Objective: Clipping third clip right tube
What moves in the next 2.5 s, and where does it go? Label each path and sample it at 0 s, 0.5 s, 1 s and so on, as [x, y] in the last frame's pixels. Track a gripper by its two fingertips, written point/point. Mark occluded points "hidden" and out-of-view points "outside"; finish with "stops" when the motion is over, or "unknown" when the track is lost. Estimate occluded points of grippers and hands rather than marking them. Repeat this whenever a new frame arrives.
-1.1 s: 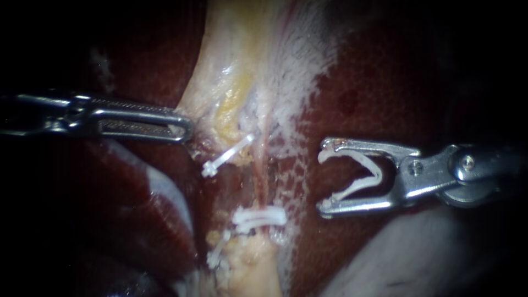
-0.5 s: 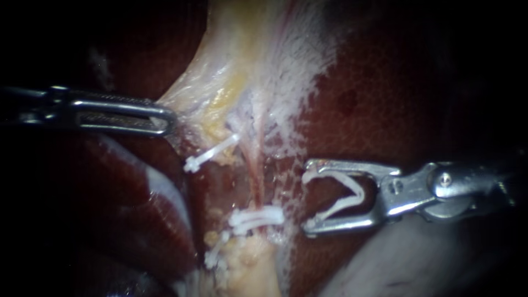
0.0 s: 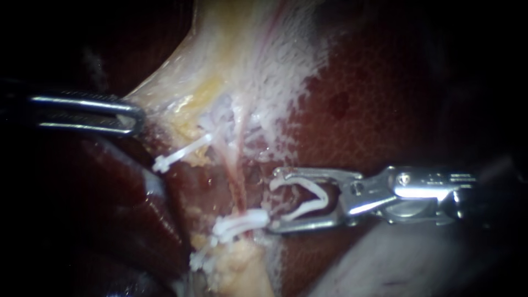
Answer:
white surgical clip: [299, 200] [274, 191] [251, 196] [244, 196] stops
right gripper: [275, 173]/[270, 229] [248, 166]/[243, 219] [227, 170]/[221, 225] [219, 173]/[214, 227] [217, 185]/[211, 211] [215, 194]/[212, 207]

